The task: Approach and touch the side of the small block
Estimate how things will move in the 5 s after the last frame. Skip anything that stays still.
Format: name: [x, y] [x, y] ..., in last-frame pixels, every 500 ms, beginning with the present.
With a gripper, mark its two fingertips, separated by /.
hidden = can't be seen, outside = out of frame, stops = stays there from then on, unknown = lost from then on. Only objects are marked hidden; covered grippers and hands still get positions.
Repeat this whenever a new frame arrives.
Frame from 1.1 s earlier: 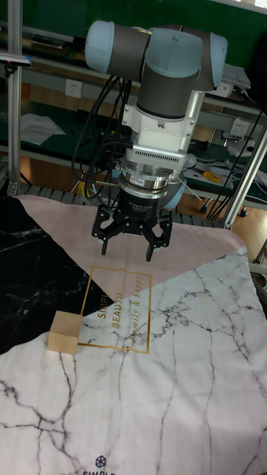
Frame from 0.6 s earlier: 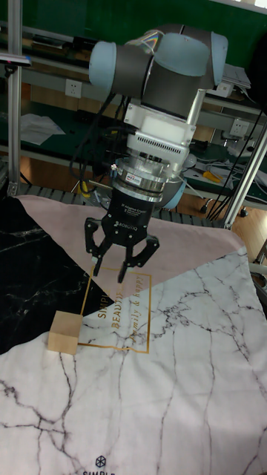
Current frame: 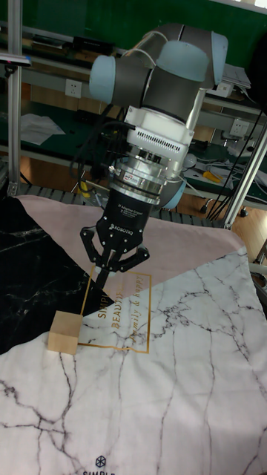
black two-finger gripper: [97, 288]/[101, 289] [101, 286]/[105, 286] [98, 285]/[101, 286] [100, 288]/[104, 289] [103, 292]/[107, 293] [98, 296]/[101, 297] [66, 303]/[70, 304] [35, 312]/[39, 313] [38, 318]/[42, 319] [42, 324]/[45, 325] [44, 326]/[48, 327]

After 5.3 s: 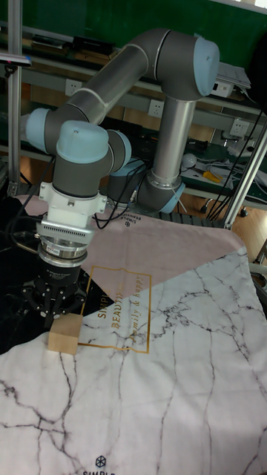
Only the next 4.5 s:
small wooden block: [65, 333] [69, 333] [73, 333] [77, 333] [78, 334] [77, 334] [72, 333] stops
black two-finger gripper: [46, 327]/[50, 328] [51, 326]/[55, 327] [56, 325]/[60, 325] [62, 324]/[66, 325] [64, 324]/[68, 325] [62, 324]/[66, 324] [44, 320]/[48, 321] [42, 318]/[45, 318] [56, 309]/[60, 310] [70, 303]/[73, 304]

